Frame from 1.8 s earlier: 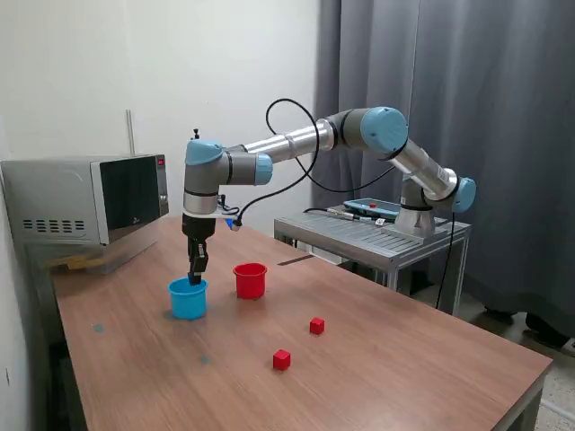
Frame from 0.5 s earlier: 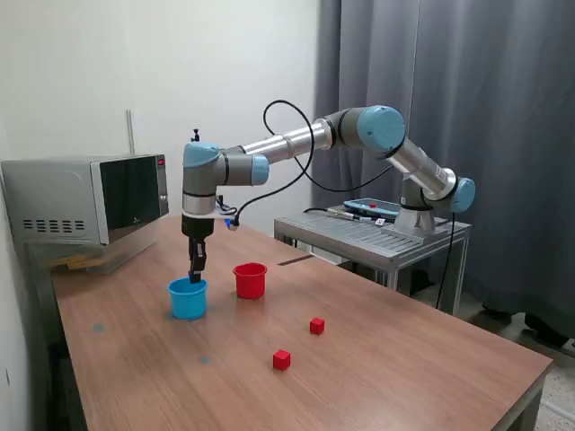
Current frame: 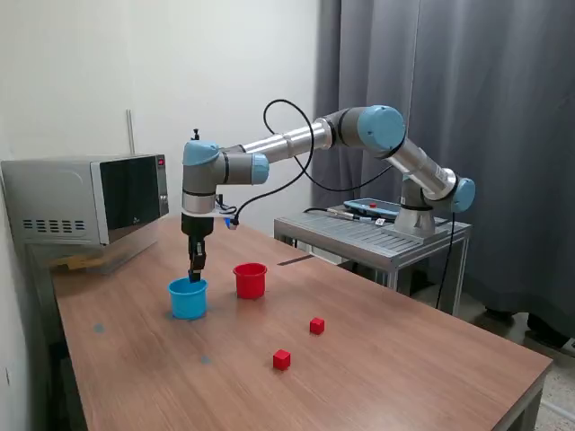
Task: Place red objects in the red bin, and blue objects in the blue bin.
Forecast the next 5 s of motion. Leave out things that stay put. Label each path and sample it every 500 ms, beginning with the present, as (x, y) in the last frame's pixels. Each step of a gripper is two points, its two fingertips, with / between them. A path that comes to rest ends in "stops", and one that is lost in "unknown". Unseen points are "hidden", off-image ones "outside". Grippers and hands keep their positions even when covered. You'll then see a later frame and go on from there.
gripper: (196, 277)/(196, 277) (195, 275)/(195, 275) (195, 275)/(195, 275) (194, 263)/(199, 280) (222, 274)/(235, 293) (297, 308)/(327, 328) (325, 327)/(362, 344) (313, 338)/(348, 355) (285, 330)/(317, 347) (278, 331)/(310, 347) (284, 340)/(316, 357)

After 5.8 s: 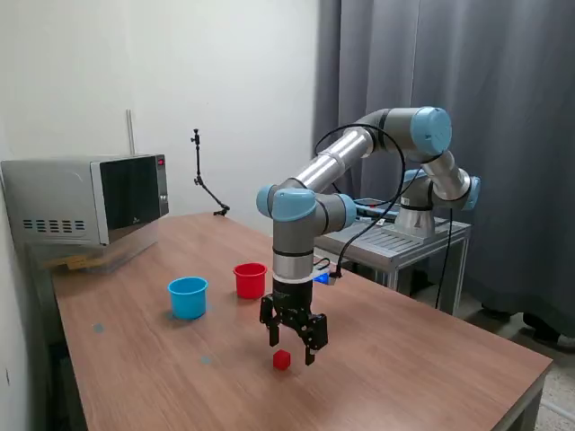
red cube: (281, 360) (281, 360) (281, 360) (281, 360) (281, 360) (281, 360) (281, 360) (281, 360) (283, 361) (269, 342) (251, 302)
gripper: (277, 345)/(310, 362) (276, 349)/(311, 362) (271, 347)/(306, 360) (272, 348)/(307, 361) (274, 350)/(308, 363) (272, 350)/(307, 363) (272, 353)/(307, 367) (270, 352)/(305, 366) (286, 364)/(286, 364) (273, 349)/(273, 349) (250, 301)/(250, 301)

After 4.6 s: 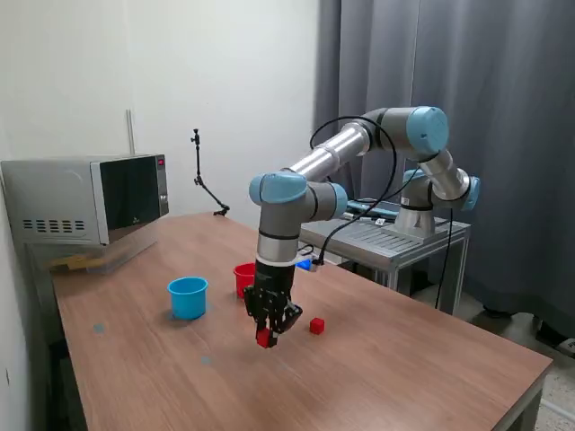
red cube: (265, 338) (248, 293) (246, 255) (255, 248) (261, 252) (264, 257) (261, 257) (258, 256) (255, 257) (254, 257) hidden
gripper: (267, 340)/(267, 340) (250, 295)/(250, 295) (246, 257)/(246, 257) (257, 250)/(257, 250) (261, 257)/(261, 257) (266, 262)/(266, 262) (263, 260)/(263, 260) (259, 259)/(259, 259) stops

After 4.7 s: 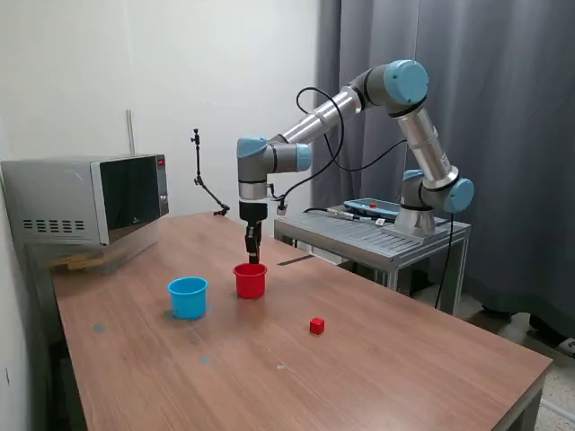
gripper: (255, 261)/(255, 261) (258, 251)/(254, 264) (277, 263)/(280, 277) (313, 293)/(332, 310) (326, 306)/(354, 316) (320, 306)/(350, 314) (310, 307)/(341, 314) (303, 317)/(334, 324) (299, 316)/(330, 324) (302, 317)/(333, 326) (308, 319)/(340, 327)

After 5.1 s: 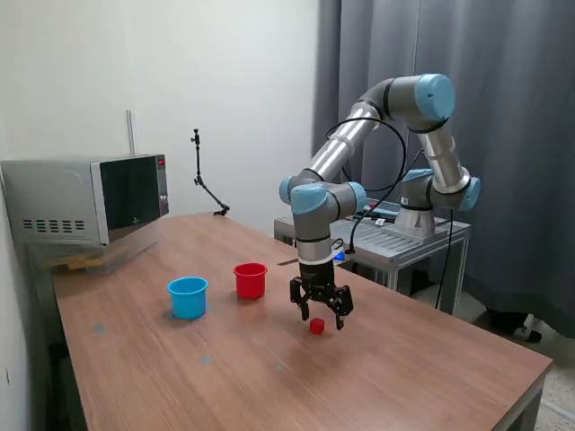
red cube: (317, 326) (317, 326) (318, 326) (320, 327) (307, 318) (273, 292) (247, 268) (247, 256) (250, 250) (256, 254) (261, 256)
gripper: (308, 319)/(340, 327) (309, 319)/(341, 327) (309, 319)/(340, 327) (324, 328)/(324, 328) (317, 324)/(317, 324) (268, 285)/(268, 285) (247, 270)/(247, 270) (243, 256)/(243, 256) (254, 252)/(254, 252) (262, 256)/(262, 256) (263, 257)/(263, 257)

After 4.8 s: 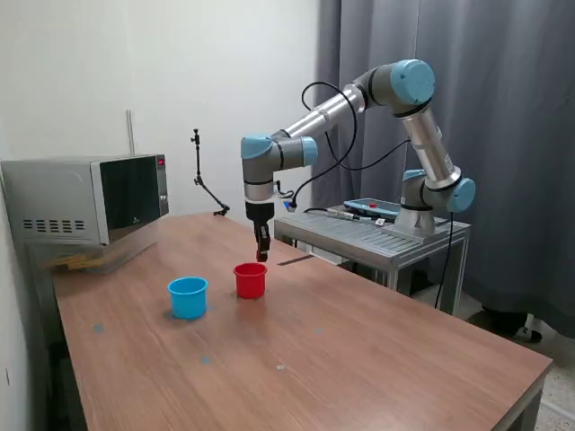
gripper: (263, 257)/(263, 257) (263, 257)/(263, 257) (260, 258)/(260, 258) (257, 258)/(257, 258) (258, 260)/(258, 260) (258, 261)/(258, 261) (256, 250)/(260, 265) (259, 248)/(267, 264) (267, 196)/(286, 206) (286, 149)/(308, 155) (303, 143)/(325, 148)

